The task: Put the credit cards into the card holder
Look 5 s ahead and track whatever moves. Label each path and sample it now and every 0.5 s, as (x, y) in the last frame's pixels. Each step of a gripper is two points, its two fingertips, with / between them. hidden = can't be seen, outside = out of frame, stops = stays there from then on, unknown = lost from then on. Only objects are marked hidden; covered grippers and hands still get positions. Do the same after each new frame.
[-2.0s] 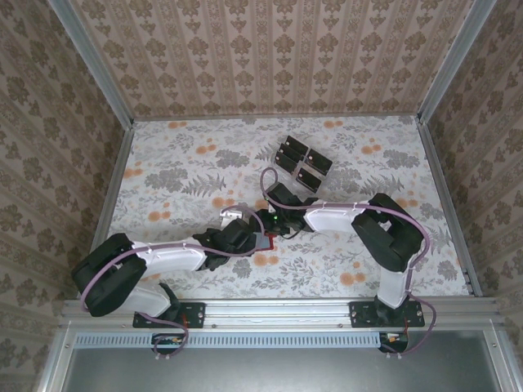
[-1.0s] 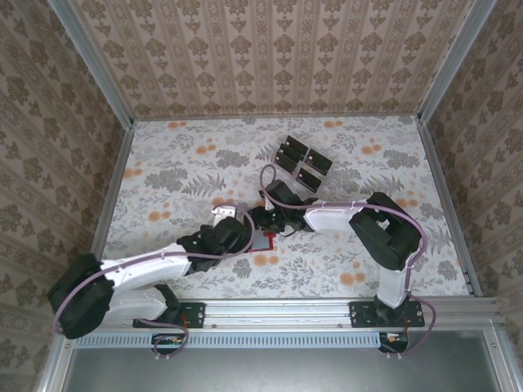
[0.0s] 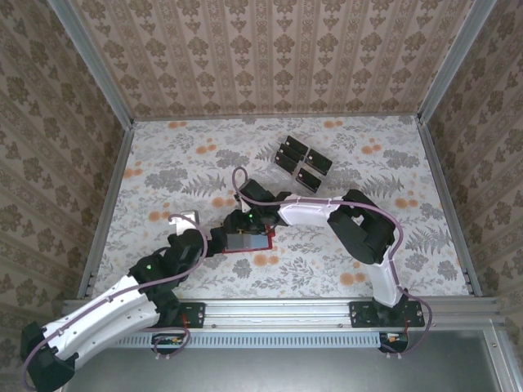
black credit card: (308, 180) (308, 180) (308, 180) (308, 180) (307, 180) (305, 179) (301, 174) (282, 185) (261, 213) (254, 231) (254, 231)
robot's left gripper: (189, 232)/(218, 228) (190, 235)/(219, 230) (192, 229)/(221, 224) (191, 228)/(220, 223) (192, 228)/(221, 224) (192, 228)/(221, 224) (192, 228)/(221, 224) (192, 229)/(221, 226) (192, 233)/(221, 230) (193, 234)/(222, 231) (200, 234)/(229, 234)
robot's right gripper: (227, 230)/(240, 230) (279, 169)/(292, 168) (305, 170)/(315, 167) (307, 177)/(317, 173) (309, 179)/(314, 176) (307, 179)/(309, 178) (304, 177)/(304, 177) (281, 179)/(281, 179) (256, 224)/(256, 224) (259, 230)/(259, 230) (260, 230)/(260, 230)

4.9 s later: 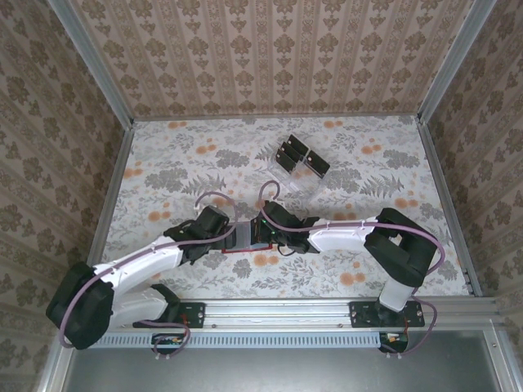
black credit card: (254, 231) (254, 231) (254, 231) (255, 227) (252, 226) (248, 227) (248, 228) (248, 232) (248, 233) (248, 233) (244, 234)
robot's right gripper: (260, 230)/(260, 230) (261, 230)/(261, 230) (261, 230)/(261, 230) (261, 226)/(261, 226) (255, 224)/(255, 224) (252, 227)/(252, 227) (252, 228)/(252, 228) (253, 232)/(253, 232) (253, 233)/(253, 233) (252, 235)/(252, 235) (249, 235)/(249, 235)

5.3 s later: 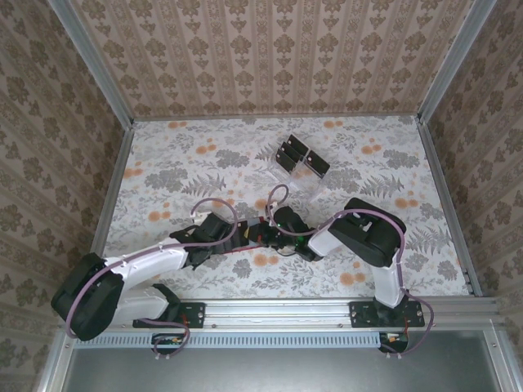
robot's left gripper: (196, 242)/(224, 238) (183, 243)/(212, 236) (183, 246)/(211, 239) (186, 246)/(214, 239) (187, 245)/(215, 238) (188, 244)/(216, 238) (188, 239)/(216, 234) (190, 234)/(218, 228) (188, 245)/(216, 238) stops
robot's right gripper: (246, 235)/(246, 235) (243, 232)/(247, 234) (244, 231)/(252, 233) (248, 232)/(249, 232) (243, 231)/(244, 231) (237, 230)/(243, 231) (246, 235)/(254, 236) (249, 222)/(251, 221) (254, 229)/(254, 229) (251, 230)/(251, 230) (244, 232)/(244, 232)

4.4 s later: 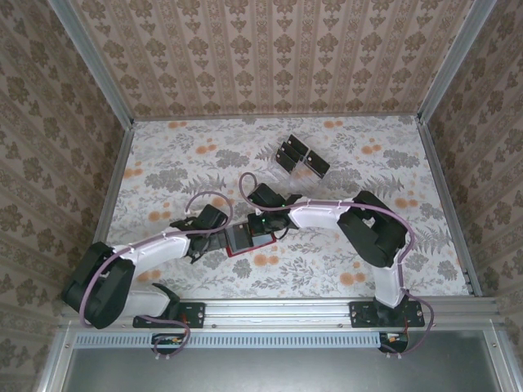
robot's left gripper: (189, 244)/(217, 238) (190, 244)/(218, 238) (190, 243)/(218, 238) (190, 241)/(218, 236) (194, 237)/(221, 232) (195, 242)/(223, 238) (195, 242)/(223, 238) (195, 240)/(223, 237) (201, 240)/(227, 233) (206, 240)/(231, 232) (208, 239)/(233, 231)
robot's right gripper: (252, 229)/(252, 229) (246, 231)/(246, 231) (244, 232)/(246, 231) (260, 237)/(261, 236) (256, 234)/(257, 233) (257, 239)/(257, 238) (254, 239)/(254, 239) (251, 236)/(254, 235) (263, 235)/(280, 229) (274, 233)/(277, 231) (283, 232)/(283, 232)

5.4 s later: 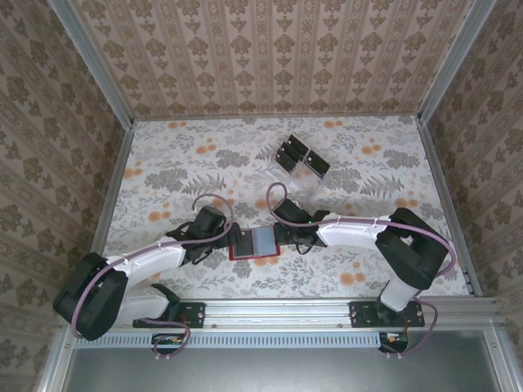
red card holder: (254, 243) (254, 243) (254, 243) (257, 242) (266, 240) (276, 238) (278, 238) stops
black credit card: (243, 243) (243, 243) (243, 243) (247, 241) (253, 238) hidden hidden hidden hidden hidden hidden
robot's left gripper: (210, 238)/(236, 232) (225, 236)/(250, 232) (227, 237)/(253, 233) (232, 232)/(257, 228) (256, 221)/(280, 219) (275, 228)/(298, 226) (248, 211)/(274, 209) (236, 233)/(263, 234) (244, 242)/(270, 245) (247, 239)/(274, 245) (247, 238)/(274, 245)
robot's right gripper: (282, 233)/(282, 233) (279, 234)/(279, 234) (279, 234)/(279, 234) (279, 235)/(279, 235) (285, 230)/(285, 230) (300, 231)/(300, 231) (300, 230)/(300, 230) (297, 227)/(297, 227) (298, 228)/(298, 228) (300, 227)/(303, 228) (303, 228)/(306, 228)

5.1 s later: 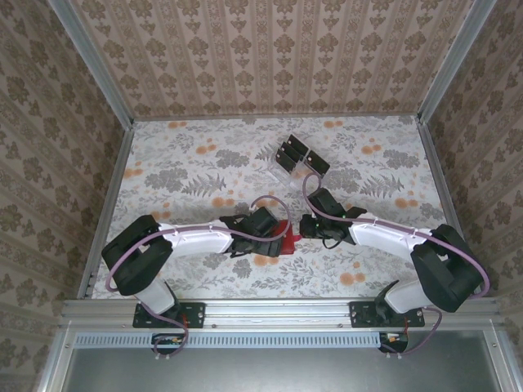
robot's right gripper: (303, 228)/(306, 228) (303, 228)/(306, 228) (300, 228)/(306, 228) (300, 231)/(304, 231) (300, 229)/(302, 229) (300, 229)/(302, 229) (300, 229)/(302, 229) (300, 229)/(300, 229) (290, 230)/(290, 230) (288, 231)/(288, 231) (284, 231)/(284, 231)

